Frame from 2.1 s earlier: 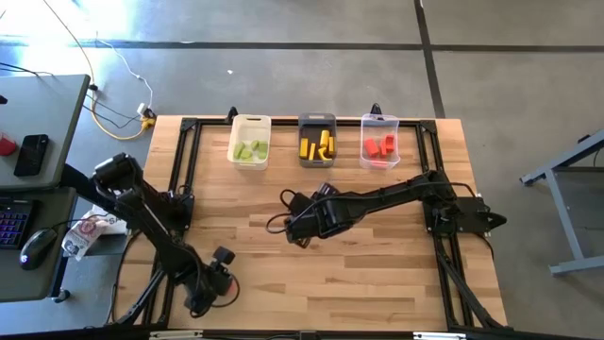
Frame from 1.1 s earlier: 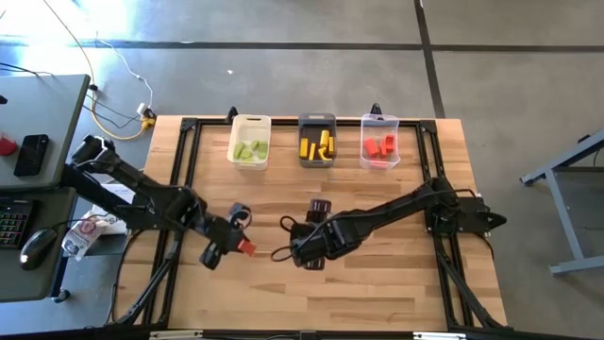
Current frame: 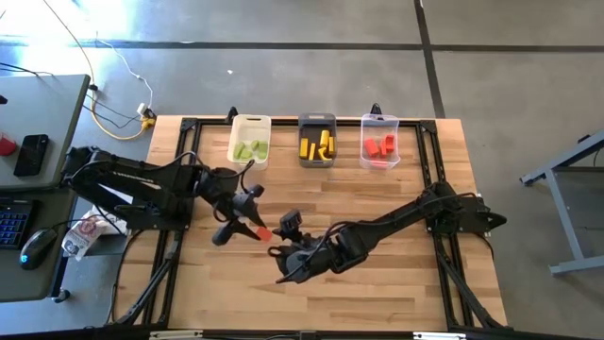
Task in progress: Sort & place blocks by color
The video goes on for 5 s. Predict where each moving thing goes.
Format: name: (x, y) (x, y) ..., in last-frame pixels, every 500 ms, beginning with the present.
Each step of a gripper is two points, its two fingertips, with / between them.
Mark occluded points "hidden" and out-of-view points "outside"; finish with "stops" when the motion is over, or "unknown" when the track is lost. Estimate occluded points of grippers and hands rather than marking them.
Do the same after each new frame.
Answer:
red block: (262, 233) (267, 232) (269, 232) (271, 232) (273, 231) (275, 228) (277, 226) (283, 217) (295, 201) (306, 186) (319, 174)
robot's left gripper: (265, 231)/(261, 237) (271, 228)/(267, 233) (272, 228)/(267, 234) (273, 227)/(268, 233) (274, 226)/(268, 233) (277, 221)/(269, 233) (278, 213)/(270, 225) (279, 205)/(272, 218) (278, 188)/(276, 202) (274, 185)/(272, 199) (273, 186)/(271, 200)
robot's right gripper: (279, 246)/(275, 231) (270, 239)/(266, 225) (264, 232)/(260, 218) (261, 228)/(258, 218) (261, 225)/(259, 218) (264, 221)/(262, 214) (268, 221)/(266, 214) (281, 217)/(280, 210) (296, 200)/(296, 193) (314, 178)/(316, 171) (331, 163)/(335, 157)

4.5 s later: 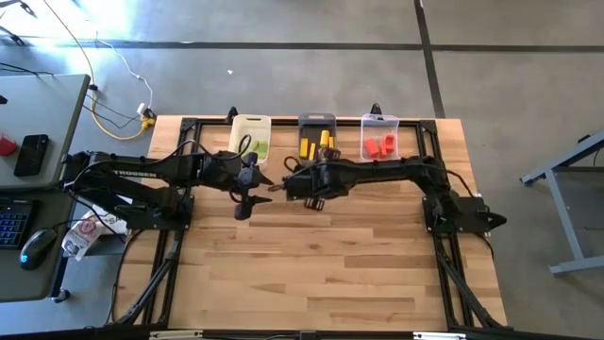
red block: (307, 185) (320, 173) (333, 161) (348, 154) (362, 147) (374, 147) (376, 150) (375, 152) hidden hidden (375, 152)
robot's left gripper: (273, 186)/(272, 199) (273, 186)/(271, 200) (271, 187)/(270, 201) (270, 188)/(268, 201) (270, 188)/(268, 201) (269, 188)/(268, 202) (268, 201)/(265, 214) (273, 200)/(269, 213) (273, 208)/(268, 221) (255, 204)/(252, 217) (246, 201)/(243, 214)
robot's right gripper: (316, 177)/(318, 170) (332, 162)/(336, 156) (337, 151)/(340, 145) (350, 142)/(354, 137) (376, 141)/(380, 136) (381, 144)/(386, 140) (381, 151)/(390, 144) (380, 150)/(389, 142) (368, 156)/(378, 147) (347, 170)/(354, 160) (340, 178)/(347, 168)

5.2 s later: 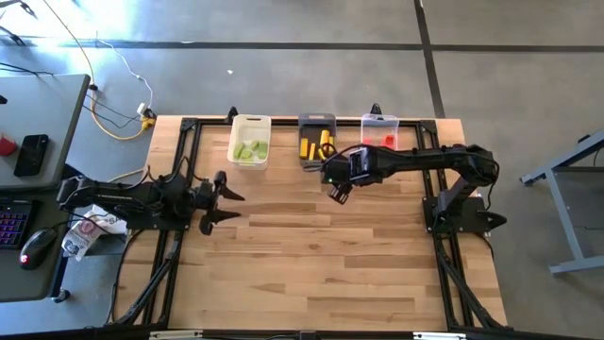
robot's right gripper: (340, 179)/(347, 168) (338, 183)/(345, 172) (348, 190)/(354, 181) (354, 192)/(357, 183) (364, 199)/(364, 188) (369, 194)/(370, 183) (371, 189)/(374, 179) stops

